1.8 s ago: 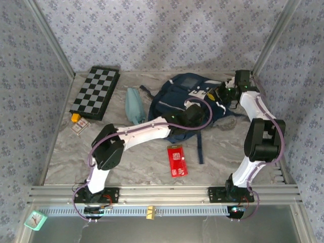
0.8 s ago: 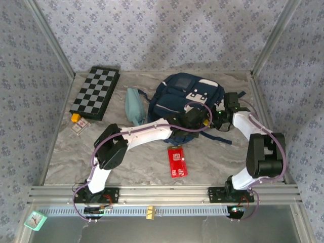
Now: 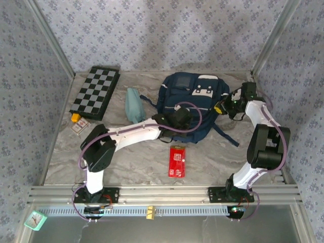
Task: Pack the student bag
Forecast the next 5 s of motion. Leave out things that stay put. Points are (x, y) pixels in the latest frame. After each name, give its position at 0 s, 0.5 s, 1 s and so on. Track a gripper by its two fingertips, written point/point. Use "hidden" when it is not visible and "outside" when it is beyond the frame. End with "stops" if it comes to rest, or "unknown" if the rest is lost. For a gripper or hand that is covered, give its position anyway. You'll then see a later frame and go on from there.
robot's left gripper: (182, 129)/(182, 129) (180, 125)/(180, 125) (181, 125)/(181, 125) (181, 125)/(181, 125) (181, 125)/(181, 125) (172, 118)/(172, 118) (172, 117)/(172, 117) (171, 117)/(171, 117) (168, 109)/(168, 109) (165, 104)/(165, 104) (142, 110)/(149, 110)
robot's right gripper: (216, 108)/(216, 108) (212, 103)/(216, 110) (199, 116)/(203, 125) (195, 116)/(197, 123) (199, 116)/(199, 116) (212, 106)/(212, 107) (196, 108)/(200, 116) (193, 113)/(193, 113) (198, 109)/(198, 109) (198, 109)/(198, 110) (181, 115)/(191, 120)

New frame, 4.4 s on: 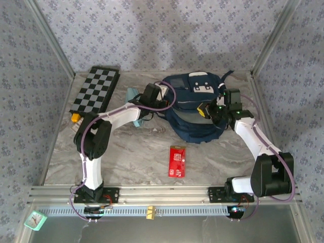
navy blue backpack: (194, 106) (191, 106) (191, 106) (191, 106) (191, 106) (191, 106) (191, 106) (191, 106) (190, 105) (190, 104) (184, 105)
light teal pencil case: (135, 106) (135, 106) (135, 106) (135, 106) (135, 105) (135, 103) (200, 106) (227, 118) (225, 118) (223, 118) (211, 121)
robot's left gripper: (166, 104)/(166, 104) (146, 107)/(153, 108) (120, 124)/(130, 121) (108, 132)/(117, 126) (108, 132)/(117, 127) (107, 127)/(117, 122) (143, 117)/(154, 119) (179, 111)/(188, 122) (189, 111)/(196, 123) (192, 115)/(192, 115) (178, 94)/(179, 94)
robot's right gripper: (199, 109)/(199, 109) (189, 112)/(197, 119) (149, 120)/(161, 119) (132, 117)/(145, 113) (135, 113)/(139, 112) (143, 109)/(143, 109) (209, 115)/(209, 115) (230, 126)/(230, 126) (228, 128)/(229, 128) (228, 126)/(229, 127) (219, 127)/(219, 127)

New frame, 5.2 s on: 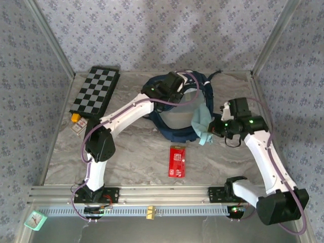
navy blue backpack: (180, 106) (178, 107) (177, 106) (176, 106) (175, 105) (174, 105) (174, 104) (176, 104) (176, 103) (171, 101) (168, 100)
light teal pencil case: (202, 123) (186, 108) (178, 101) (176, 101) hidden hidden hidden hidden hidden hidden hidden
robot's left gripper: (174, 93)/(174, 93) (173, 91)/(173, 91) (171, 91)/(171, 91) (171, 94)/(171, 94) (165, 106)/(174, 109) (138, 106)/(146, 101) (142, 106)/(147, 102) (147, 106)/(151, 101) (152, 102)/(152, 102) (146, 108)/(146, 108) (148, 112)/(148, 112)
robot's right gripper: (209, 130)/(209, 130) (189, 113)/(189, 113) (177, 105)/(179, 105) (183, 105)/(190, 106) (198, 115)/(206, 118) (186, 125)/(194, 129) (180, 119)/(187, 123) (181, 116)/(185, 118) (185, 115)/(189, 117) (180, 101)/(187, 103) (170, 120)/(180, 119)

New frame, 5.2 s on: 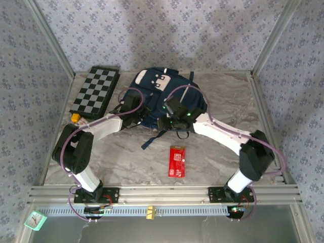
robot's left gripper: (148, 112)/(148, 112) (148, 111)/(148, 111) (148, 111)/(148, 111) (148, 110)/(149, 110) (150, 110)/(150, 110) (148, 109)/(149, 109) (147, 108)/(147, 108) (147, 107)/(147, 107) (146, 99)/(146, 99) (145, 110)/(150, 106) (158, 123)/(161, 118)
robot's right gripper: (162, 124)/(170, 123) (157, 123)/(163, 123) (157, 122)/(163, 121) (161, 120)/(162, 120) (166, 120)/(167, 120) (187, 125)/(187, 125) (179, 127)/(183, 126) (182, 125)/(183, 125) (181, 126)/(181, 126) (172, 127)/(172, 127) (172, 128)/(172, 128)

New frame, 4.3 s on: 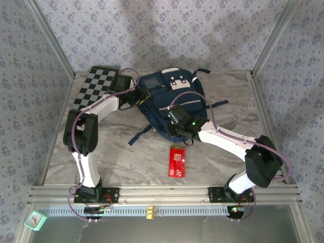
robot's left gripper: (145, 99)/(148, 96) (159, 119)/(163, 115) (161, 122)/(162, 118) (155, 117)/(156, 117) (137, 95)/(137, 95) (145, 116)/(151, 109) (156, 127)/(160, 121) (158, 122)/(158, 122) (158, 122)/(158, 122) (155, 120)/(156, 119) (140, 105)/(141, 104)
robot's right gripper: (172, 127)/(172, 127) (172, 128)/(172, 128) (172, 129)/(172, 129) (178, 129)/(178, 129) (178, 129)/(179, 129) (170, 130)/(171, 130) (170, 131)/(171, 131) (170, 131)/(170, 131) (166, 131)/(169, 131) (172, 130)/(172, 130) (171, 124)/(171, 124)

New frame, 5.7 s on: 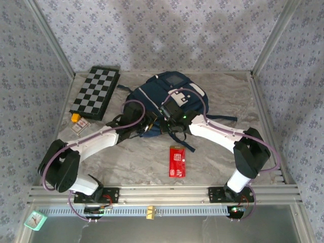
navy blue backpack: (166, 104) (166, 104) (165, 104) (165, 105) (165, 105) (171, 108) (175, 110) stops
robot's left gripper: (152, 123)/(155, 118) (152, 121)/(153, 121) (144, 119)/(144, 119) (140, 119)/(143, 117) (136, 123)/(144, 118) (142, 117)/(152, 114) (147, 112)/(161, 110) (151, 121)/(170, 120) (154, 122)/(172, 120) (146, 120)/(158, 117) (153, 121)/(164, 120)
robot's right gripper: (164, 126)/(164, 126) (167, 126)/(168, 126) (178, 120)/(179, 120) (169, 108)/(177, 108) (164, 106)/(168, 107) (168, 106)/(168, 106) (179, 107)/(179, 107) stops

